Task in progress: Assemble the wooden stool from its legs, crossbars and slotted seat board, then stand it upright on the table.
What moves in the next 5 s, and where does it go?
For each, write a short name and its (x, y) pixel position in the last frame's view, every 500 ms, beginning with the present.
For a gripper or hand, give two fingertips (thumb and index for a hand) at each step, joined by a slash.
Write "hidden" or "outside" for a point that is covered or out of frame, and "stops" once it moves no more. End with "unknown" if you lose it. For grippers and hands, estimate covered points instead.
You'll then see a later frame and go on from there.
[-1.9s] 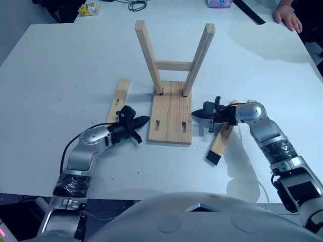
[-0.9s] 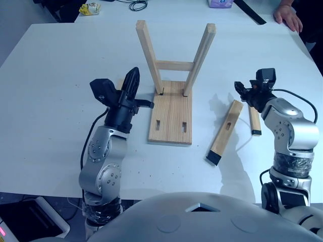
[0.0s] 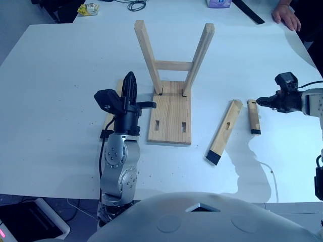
short wooden crossbar: (254, 117) (254, 117) (257, 119) (261, 119) (256, 96) (225, 37) (200, 12) (180, 39) (169, 59) (166, 65) (163, 72)
left gripper: (130, 72)/(132, 72) (129, 74)/(131, 74) (128, 74)/(130, 74) (126, 70)/(128, 71) (127, 58)/(130, 58) (137, 22)/(143, 22) (149, 10)/(156, 11) (166, 32)/(169, 36) (173, 44)/(174, 50) (170, 52)/(172, 57) (166, 59)/(169, 64)
right gripper: (256, 102)/(257, 99) (251, 114)/(252, 112) (250, 123)/(251, 121) (256, 124)/(258, 122) (250, 102)/(252, 99) (222, 38)/(224, 37) (198, 14)/(202, 10) (185, 51)/(190, 41) (180, 74)/(183, 61) (181, 77)/(183, 62) (181, 80)/(183, 63)
human hand on the right: (278, 23)/(292, 30) (279, 23)/(293, 31) (280, 23)/(294, 31) (279, 24)/(293, 31) (271, 22)/(290, 31) (276, 21)/(288, 29) (277, 19)/(286, 28) (274, 18)/(284, 28) stops

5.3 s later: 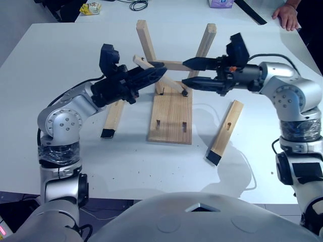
short wooden crossbar: (160, 76) (135, 81) (110, 86) (107, 90) (111, 93) (110, 92) (97, 78) (102, 86) (104, 93) (101, 98) (103, 102)
slotted wooden stool leg: (116, 108) (116, 108) (116, 108) (115, 108) (114, 107) (114, 107) (114, 107) (114, 107) (113, 110) (111, 117) (111, 120)
left gripper: (165, 64)/(167, 69) (140, 71)/(143, 77) (115, 78)/(119, 86) (113, 83)/(116, 91) (117, 87)/(119, 95) (117, 86)/(118, 94) (103, 72)/(106, 81) (108, 80)/(111, 89) (110, 87)/(113, 96) (109, 93)/(110, 101) (111, 98)/(111, 106)
right gripper: (182, 81)/(183, 64) (191, 77)/(194, 60) (201, 73)/(206, 56) (202, 74)/(207, 57) (201, 75)/(207, 59) (200, 77)/(206, 62) (197, 79)/(204, 64) (198, 79)/(204, 64) (198, 80)/(204, 65) (196, 81)/(203, 67) (194, 81)/(202, 67)

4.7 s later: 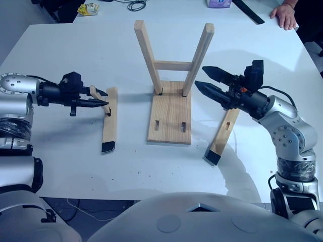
left gripper: (108, 95)/(109, 103) (113, 100)/(113, 108) (113, 100)/(112, 108) (110, 99)/(109, 107) (109, 100)/(109, 108) (109, 99)/(109, 107) (105, 95)/(107, 105) (102, 84)/(107, 95) (94, 61)/(105, 72) (90, 41)/(105, 45) (90, 46)/(107, 46)

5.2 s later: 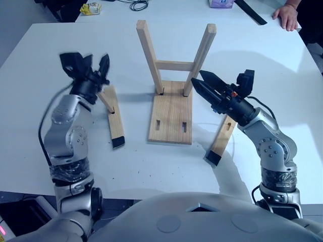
short wooden crossbar: (103, 99) (108, 115) (108, 115) (108, 115) (108, 115) (108, 115) (107, 116) (114, 112) (126, 102) (134, 102) (143, 105)
slotted wooden stool leg: (114, 116) hidden (86, 114) (86, 114) (86, 114) (86, 114) (87, 114) (98, 114) (117, 115) (121, 114) (124, 112)
left gripper: (92, 54)/(107, 53) (104, 66)/(118, 66) outside (83, 74)/(97, 81) (80, 97)/(93, 105) (78, 108)/(90, 115) (75, 118)/(87, 123) (89, 123)/(99, 125) (114, 124)/(122, 124) (113, 119)/(118, 118) (106, 105)/(115, 106)
right gripper: (191, 78)/(199, 71) (192, 78)/(200, 71) (191, 79)/(199, 72) (192, 83)/(201, 76) (195, 87)/(205, 81) (196, 87)/(206, 82) (196, 87)/(206, 82) (195, 88)/(205, 82) (195, 89)/(204, 84) (195, 91)/(203, 86) (195, 92)/(204, 87)

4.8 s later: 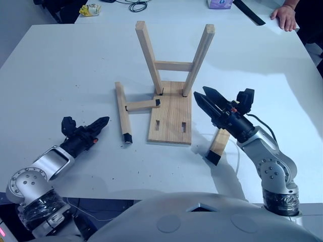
short wooden crossbar: (143, 105) (143, 105) (143, 105) (143, 105) (145, 104) (143, 105) (140, 105) (133, 109) (122, 109) (113, 111) (63, 110)
slotted wooden stool leg: (124, 112) (124, 112) (124, 112) (124, 112) (125, 111) (123, 112) (120, 112) (113, 112) (101, 113) (92, 115) (81, 116)
left gripper: (105, 118)/(110, 117) (108, 85)/(124, 89) (105, 91)/(121, 98) (106, 98)/(121, 105) (106, 107)/(120, 114) (106, 106)/(121, 113) (106, 106)/(121, 112) (99, 109)/(114, 113) (87, 114)/(100, 113) (77, 119)/(89, 115) (60, 127)/(72, 120)

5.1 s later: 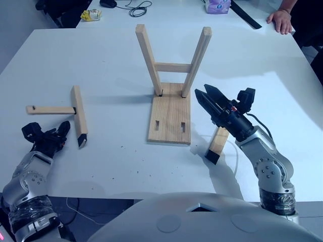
short wooden crossbar: (51, 110) (50, 123) hidden (59, 124) (59, 124) (59, 124) (59, 124) (68, 119) (91, 108) (111, 102) (111, 102)
slotted wooden stool leg: (79, 116) (71, 116) (78, 112) (79, 111) (79, 111) (79, 111) (79, 111) (80, 111) (82, 110) (89, 106) (89, 106)
left gripper: (56, 129)/(68, 122) (49, 128)/(64, 121) (67, 101)/(80, 96) (75, 101)/(89, 95) (79, 94)/(94, 87) (72, 97)/(86, 90) (76, 104)/(88, 97) (87, 109)/(98, 103) (100, 111)/(112, 108) (106, 105)/(118, 102) (85, 102)/(99, 101)
human hand on the right: (267, 23)/(278, 32) (269, 23)/(279, 32) (271, 22)/(281, 32) (272, 21)/(282, 30) stops

